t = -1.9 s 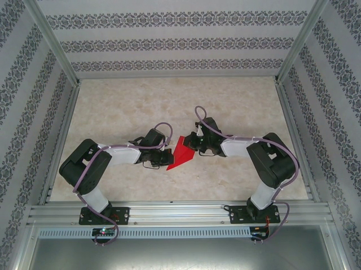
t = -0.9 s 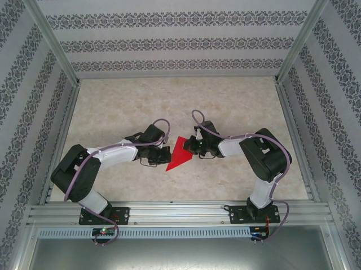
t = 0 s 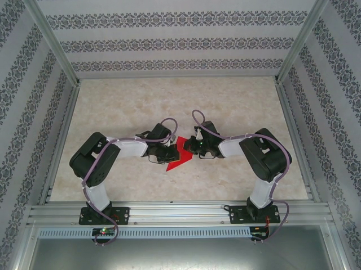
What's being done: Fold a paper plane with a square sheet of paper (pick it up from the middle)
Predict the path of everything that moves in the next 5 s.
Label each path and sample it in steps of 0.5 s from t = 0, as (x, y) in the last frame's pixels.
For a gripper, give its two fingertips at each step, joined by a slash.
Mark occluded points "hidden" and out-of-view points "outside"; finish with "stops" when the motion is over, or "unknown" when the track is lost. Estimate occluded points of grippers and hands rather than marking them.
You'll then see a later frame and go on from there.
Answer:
robot's left gripper: (179, 160)/(179, 160) (171, 169)/(171, 169) (164, 175)/(164, 174) (174, 160)/(174, 160) (171, 164)/(171, 164) (171, 164)/(171, 164) (171, 164)/(172, 164) (173, 167)/(175, 166) (171, 152)/(176, 152) (169, 155)/(175, 155) (170, 157)/(174, 157)
robot's right gripper: (184, 148)/(184, 148) (184, 148)/(184, 148) (184, 148)/(184, 148) (184, 148)/(184, 148) (182, 146)/(182, 146) (177, 150)/(177, 150) (196, 136)/(196, 136) (197, 146)/(200, 149) (189, 153)/(195, 157) (187, 155)/(194, 160) (186, 154)/(192, 159)

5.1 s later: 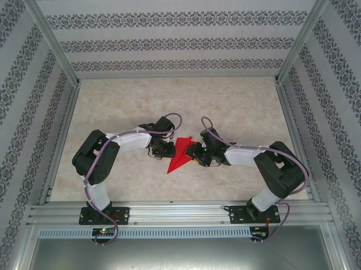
red folded paper: (182, 152) (181, 151) (179, 150) (178, 149) (177, 148) (176, 148) (176, 148) (177, 149) (176, 149) (175, 148) (182, 142)
robot's left gripper: (170, 157)/(173, 157) (170, 157)/(173, 157) (170, 157)/(172, 157) (170, 157)/(172, 157) (170, 157)/(172, 156) (170, 157)/(172, 156) (169, 157)/(172, 156) (169, 157)/(171, 157) (168, 157)/(170, 157) (163, 153)/(165, 153) (147, 146)/(151, 145)
robot's right gripper: (186, 154)/(192, 159) (186, 154)/(192, 158) (181, 147)/(187, 151) (180, 142)/(186, 146) (177, 140)/(183, 144) (175, 142)/(181, 146) (174, 144)/(179, 148) (175, 147)/(180, 150) (174, 149)/(178, 151) (176, 150)/(179, 150) (183, 143)/(184, 143)

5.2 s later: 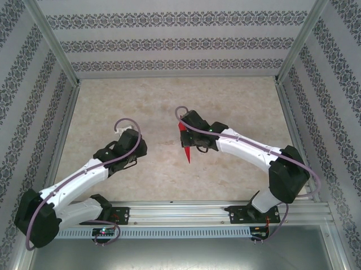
red folded paper: (185, 140) (189, 146) (186, 147) (184, 148) (184, 149) (182, 152) stops
robot's left gripper: (138, 146)/(143, 145) (115, 150)/(122, 146) (111, 153)/(120, 148) (136, 150)/(145, 147) (148, 151)/(157, 149) (151, 152)/(161, 149) (157, 153)/(166, 151) (163, 153)/(172, 151) (167, 155)/(176, 151) (170, 154)/(176, 151) (173, 152)/(179, 148)
robot's right gripper: (186, 138)/(187, 138) (189, 144)/(190, 143) (169, 157)/(181, 153) (183, 143)/(187, 144) (184, 143)/(186, 146) (183, 138)/(186, 140) (183, 153)/(183, 153) (187, 157)/(187, 157) stops

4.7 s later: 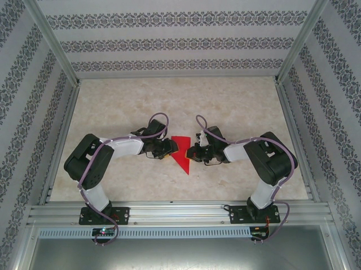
robot's left gripper: (170, 154)/(177, 151) (174, 150)/(180, 146) (176, 146)/(180, 143) (173, 149)/(173, 149) (172, 145)/(172, 145) (172, 145)/(172, 145) (172, 145)/(172, 145) (172, 145)/(172, 145) (171, 146)/(171, 146) (158, 143)/(164, 139) (156, 144)/(162, 140)
robot's right gripper: (186, 156)/(186, 156) (186, 156)/(186, 157) (186, 157)/(186, 157) (188, 151)/(193, 153) (180, 163)/(187, 159) (177, 167)/(181, 162) (177, 163)/(180, 160) (178, 162)/(181, 159) (180, 160)/(180, 160) stops

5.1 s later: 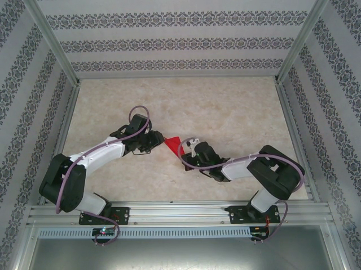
robot's left gripper: (156, 145)/(163, 141) (158, 146)/(164, 143) (162, 145)/(173, 138) (162, 150)/(171, 142) (163, 150)/(169, 145) (166, 148)/(167, 148) (166, 148)/(167, 147) (166, 148)/(167, 148) (155, 144)/(163, 139) (149, 148)/(157, 143) (154, 150)/(161, 145)
robot's right gripper: (182, 157)/(182, 157) (182, 154)/(182, 154) (181, 156)/(182, 156) (180, 161)/(180, 161) (179, 161)/(179, 161) (177, 166)/(181, 162) (180, 164)/(182, 162) (181, 161)/(181, 161) (181, 159)/(181, 159) stops

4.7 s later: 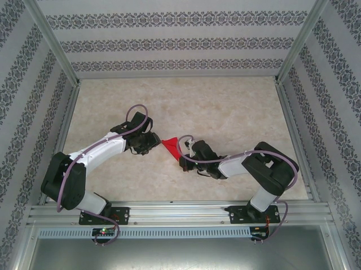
robot's left gripper: (151, 148)/(158, 144) (159, 149)/(165, 144) (175, 146)/(175, 146) (177, 147)/(177, 147) (179, 148)/(179, 148) (180, 149)/(180, 149) stops

